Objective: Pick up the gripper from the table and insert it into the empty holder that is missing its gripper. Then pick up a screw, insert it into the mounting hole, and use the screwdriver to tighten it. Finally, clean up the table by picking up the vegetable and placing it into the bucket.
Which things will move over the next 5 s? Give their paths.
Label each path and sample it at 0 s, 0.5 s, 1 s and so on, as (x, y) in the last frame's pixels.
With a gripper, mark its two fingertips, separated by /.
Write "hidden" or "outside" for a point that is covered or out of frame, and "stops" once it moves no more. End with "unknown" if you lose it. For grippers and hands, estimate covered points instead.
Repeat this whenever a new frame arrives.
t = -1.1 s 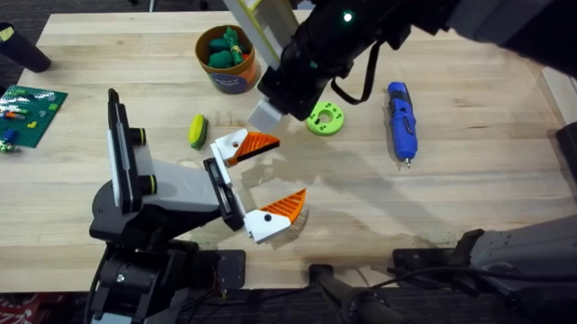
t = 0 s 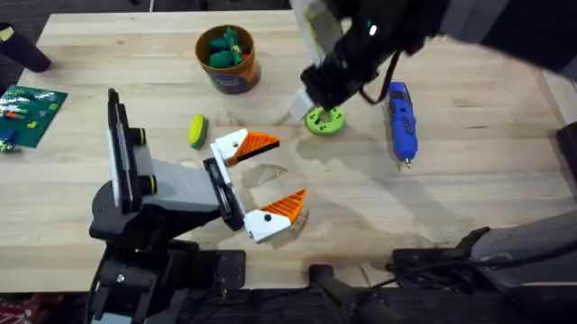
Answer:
right gripper: (293, 112)/(305, 118) (296, 122)/(309, 126) (300, 129)/(314, 131) (300, 131)/(314, 131) (301, 131)/(314, 131) (301, 131)/(314, 131) (303, 131)/(315, 130) (307, 129)/(316, 130) (311, 128)/(316, 130) (309, 107)/(315, 110) (307, 87)/(314, 91)

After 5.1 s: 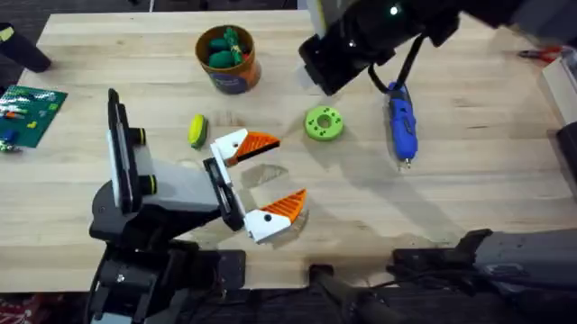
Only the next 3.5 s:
right gripper: (307, 83)/(314, 87) (256, 97)/(264, 103) (228, 124)/(236, 129) (221, 143)/(228, 147) (225, 145)/(232, 149) stops

